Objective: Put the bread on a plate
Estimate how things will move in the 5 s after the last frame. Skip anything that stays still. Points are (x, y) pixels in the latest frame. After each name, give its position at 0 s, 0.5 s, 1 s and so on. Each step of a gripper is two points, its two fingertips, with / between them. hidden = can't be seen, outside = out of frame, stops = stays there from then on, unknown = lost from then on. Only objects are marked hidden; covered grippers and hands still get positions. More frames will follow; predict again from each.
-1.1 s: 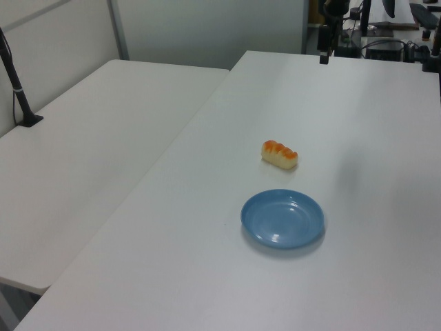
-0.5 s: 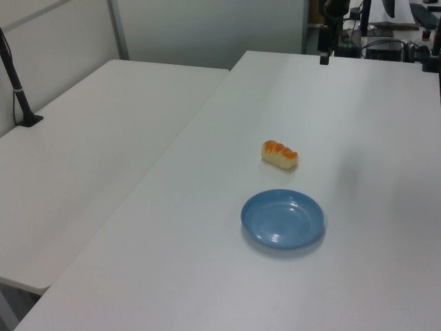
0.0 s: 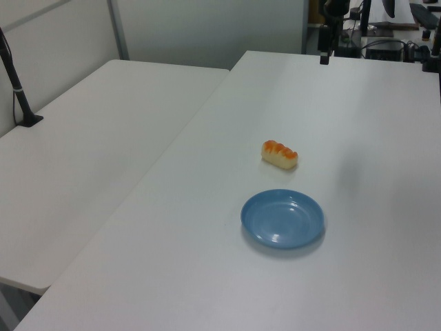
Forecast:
bread roll: (279, 154) (279, 154) (279, 154) (279, 154) (279, 155) (278, 155) (279, 155) (275, 157) (269, 163) (265, 180) (268, 200)
gripper: (334, 51)/(325, 65) (333, 55)/(322, 67) (320, 76)/(302, 87) (302, 112)/(281, 123) (294, 138)/(275, 150) (292, 148)/(274, 162) (289, 155)/(275, 166) (281, 154)/(276, 158) (274, 161)/(270, 165) (270, 186)/(265, 191) (275, 199)/(267, 209)

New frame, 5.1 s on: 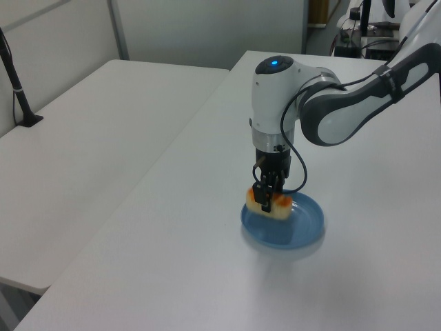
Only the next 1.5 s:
bread roll: (269, 203) (281, 214) stops
gripper: (278, 199)/(267, 213) (288, 187)/(271, 209) (305, 111)/(290, 129) (325, 60)/(313, 75)

